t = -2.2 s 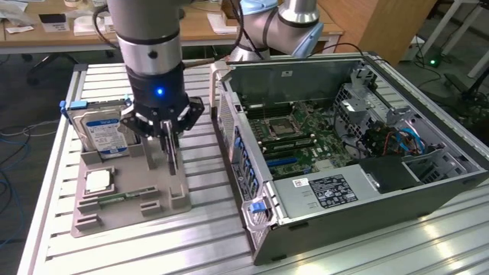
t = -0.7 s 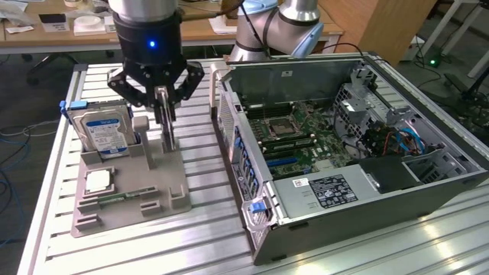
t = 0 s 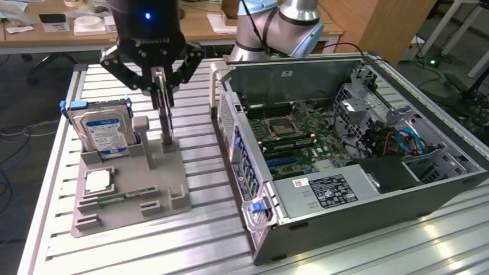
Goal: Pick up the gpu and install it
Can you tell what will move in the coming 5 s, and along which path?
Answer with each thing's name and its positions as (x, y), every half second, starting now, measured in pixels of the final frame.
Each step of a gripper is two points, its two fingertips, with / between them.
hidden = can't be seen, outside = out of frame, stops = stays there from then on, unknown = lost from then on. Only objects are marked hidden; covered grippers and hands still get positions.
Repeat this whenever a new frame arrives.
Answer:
graphics card: (164, 105) (162, 91) (160, 81) (160, 77) (167, 74) (182, 73) (195, 72) (207, 72) (218, 71) (228, 71) (238, 70)
gripper: (169, 106)/(157, 107) (167, 95)/(155, 96) (166, 83)/(153, 84) (166, 81)/(153, 82) (173, 81)/(160, 82) (187, 79)/(174, 81) (199, 78)/(187, 80) (209, 78)/(197, 79) (219, 77)/(207, 79) (228, 77)/(217, 78) (237, 76)/(226, 77)

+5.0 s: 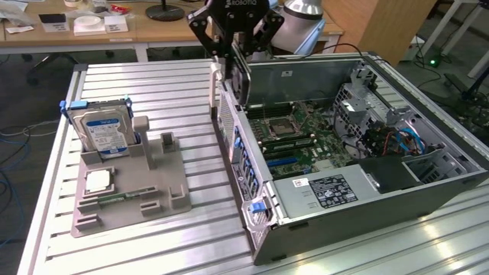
graphics card: (238, 70) (247, 70) (256, 69) (265, 69) (274, 68) (284, 68) (294, 67) (302, 67) (310, 66) (319, 66) (327, 66)
gripper: (237, 76)/(226, 77) (245, 76)/(235, 77) (253, 75)/(243, 76) (261, 75)/(251, 76) (269, 74)/(259, 75) (278, 74)/(268, 75) (287, 73)/(277, 75) (295, 73)/(286, 74) (304, 73)/(295, 74) (312, 72)/(303, 73) (321, 72)/(312, 72)

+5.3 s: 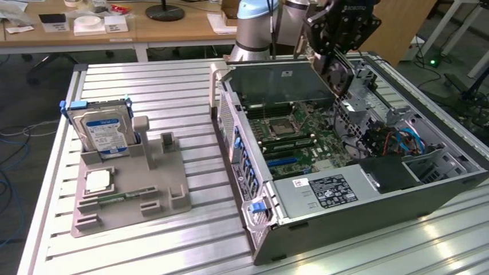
graphics card: (332, 66) (337, 64) stops
gripper: (326, 71)/(318, 72) (335, 71)/(326, 72) stops

